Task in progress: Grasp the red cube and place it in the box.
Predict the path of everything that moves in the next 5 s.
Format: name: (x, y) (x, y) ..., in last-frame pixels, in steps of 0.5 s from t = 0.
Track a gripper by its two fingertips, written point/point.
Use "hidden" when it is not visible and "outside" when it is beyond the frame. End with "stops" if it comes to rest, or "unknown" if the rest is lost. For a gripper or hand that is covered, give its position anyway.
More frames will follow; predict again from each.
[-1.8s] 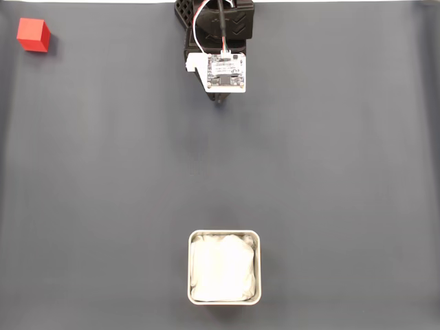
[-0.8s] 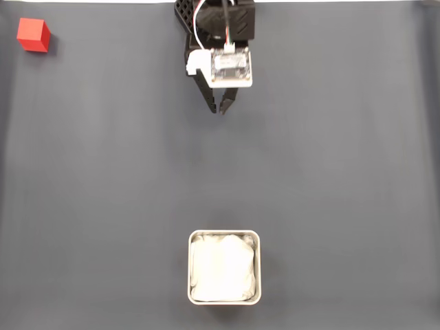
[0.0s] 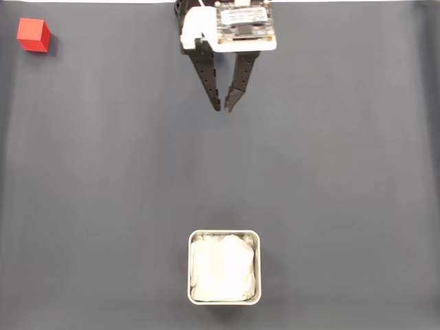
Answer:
black robot gripper: (219, 111)/(228, 111) (191, 102)/(200, 104) (154, 92)/(161, 97) (121, 80)/(126, 86) (97, 66)/(101, 73) (76, 53)/(79, 60) (52, 42)/(54, 50) (30, 36)/(30, 45) (24, 32)/(21, 48) (18, 28)/(13, 51) (15, 24)/(8, 53)

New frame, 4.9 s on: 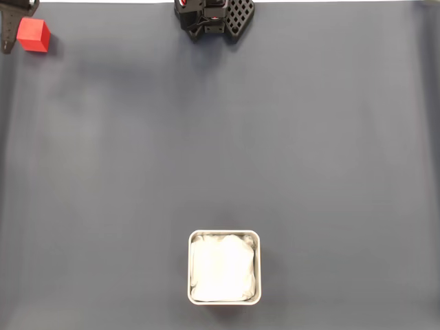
red cube: (34, 35) (34, 35) (34, 35) (34, 35) (34, 35) (34, 35) (34, 35) (35, 32) (36, 29) (31, 33) (19, 46)
black robot gripper: (13, 24)/(6, 53) (21, 24)/(14, 53) (29, 23)/(21, 54) (35, 23)/(28, 55) (37, 24)/(29, 57) (37, 24)/(28, 59) (38, 25)/(30, 58) (38, 24)/(31, 49) (37, 22)/(30, 44) (32, 26)/(25, 48) (19, 39)/(15, 62)

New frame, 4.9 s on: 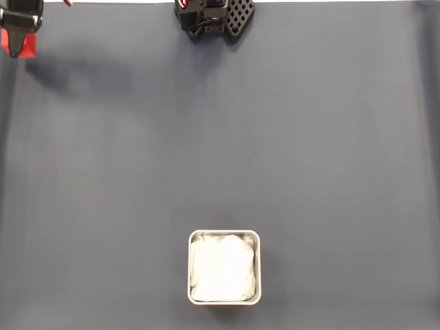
red cube: (19, 41) (19, 65) (19, 89) (39, 118) (64, 150) (87, 180) (114, 203) (142, 226) (166, 242) (188, 255) (203, 260)
black robot gripper: (20, 34)/(14, 57) (18, 58)/(17, 82) (15, 83)/(19, 107) (31, 113)/(44, 137) (53, 145)/(76, 168) (74, 174)/(104, 197) (99, 200)/(133, 218) (126, 225)/(162, 237) (149, 244)/(186, 253) (170, 258)/(208, 267) (185, 265)/(223, 271)

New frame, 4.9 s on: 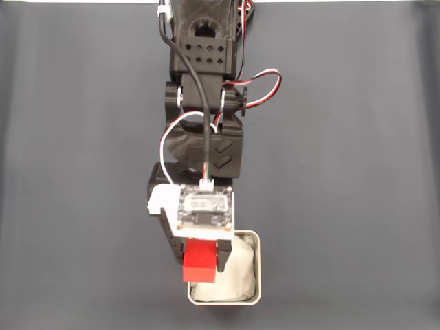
red cube: (200, 260) (214, 263) (218, 264) (222, 266) (219, 267) stops
black robot gripper: (182, 264)/(221, 271) (196, 267)/(234, 273) (201, 269)/(239, 274) (204, 271)/(242, 275) (207, 270)/(289, 253) (208, 268)/(302, 244) (210, 266)/(296, 244) (221, 261)/(262, 253) (225, 233)/(238, 234) (218, 173)/(228, 174) (211, 113)/(219, 113)

